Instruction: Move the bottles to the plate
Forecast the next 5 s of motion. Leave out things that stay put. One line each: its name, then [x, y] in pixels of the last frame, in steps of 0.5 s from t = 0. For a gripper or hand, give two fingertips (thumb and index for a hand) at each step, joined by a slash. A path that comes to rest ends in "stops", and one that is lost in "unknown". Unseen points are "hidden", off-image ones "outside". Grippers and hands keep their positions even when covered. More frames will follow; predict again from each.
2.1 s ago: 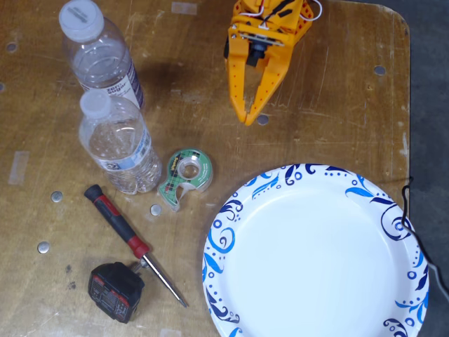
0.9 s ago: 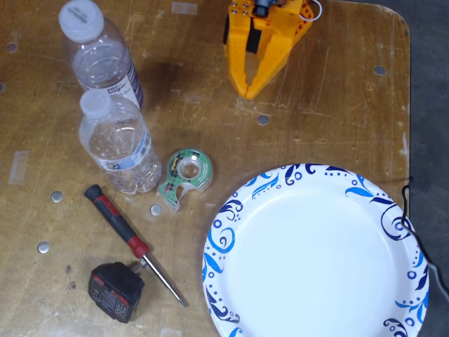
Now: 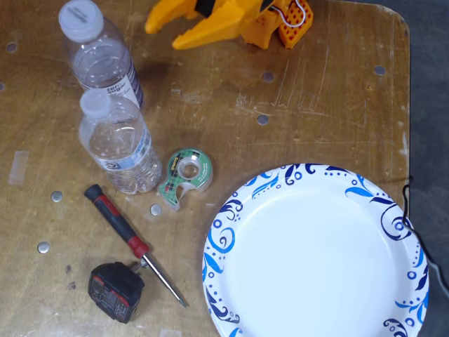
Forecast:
clear water bottle with blue label: [121, 145] [121, 145] [121, 145] [120, 147] [128, 173] [146, 231] [157, 238] stops
gripper: [173, 37]/[160, 34] [133, 102]/[88, 89] [91, 113]/[59, 94] [117, 140]/[83, 123] [96, 130]/[86, 124] [90, 127]/[79, 119] [102, 135]/[79, 121] [102, 133]/[78, 120] [103, 133]/[79, 120] [103, 133]/[79, 120] [108, 137]/[83, 124]

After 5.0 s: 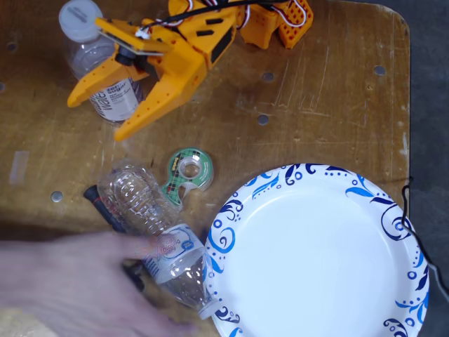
clear water bottle with blue label: [159, 237] [136, 202] [106, 165] [103, 164] [116, 164] [115, 163] [115, 163] [106, 156] [111, 142] [203, 178] [309, 226]
red and black screwdriver: [128, 237] [121, 244] stops
human hand: [174, 244]/[195, 329] [138, 175]/[174, 239] [71, 121]/[108, 151] [62, 117]/[109, 153] outside outside outside outside outside outside outside
gripper: [108, 137]/[83, 124] [112, 140]/[87, 127] [124, 147]/[97, 135] [125, 148]/[99, 136] [125, 148]/[99, 136] [121, 142]/[95, 131] [100, 138]/[72, 125] [77, 141]/[65, 134] [73, 103]/[61, 97] [245, 146]/[224, 148] [327, 224]/[309, 227]

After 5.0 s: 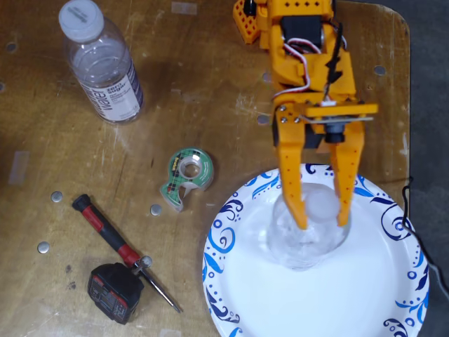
clear water bottle with blue label: [309, 226] [349, 215] [354, 209] [358, 205] [360, 206] stops
vitaminwater bottle with white label: [104, 65] [104, 65] [104, 65] [104, 65] [104, 65] [104, 65] [104, 65] [104, 65] [97, 65] [89, 66] [80, 66]
gripper: [327, 224]/[309, 227] [394, 222]/[376, 226] [403, 219]/[386, 224] [410, 216]/[371, 231] [396, 159]/[344, 179] [261, 35]/[209, 44] outside [66, 26]/outside [71, 45]/[51, 16] [64, 42]/[56, 27] [57, 31]/[48, 18]

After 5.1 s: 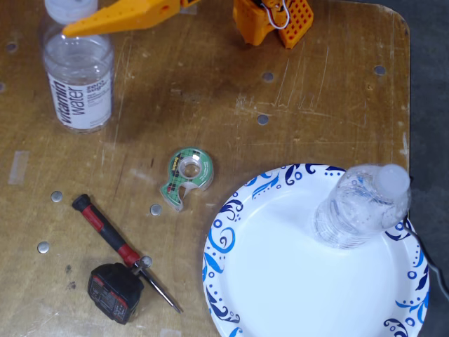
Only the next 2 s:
vitaminwater bottle with white label: [79, 66] [160, 134] [242, 203] [278, 240] [278, 258]
gripper: [56, 26]/[42, 14] [108, 101]/[71, 95] [297, 234]/[257, 236] [308, 266]/[273, 265] [304, 292]/[270, 293]

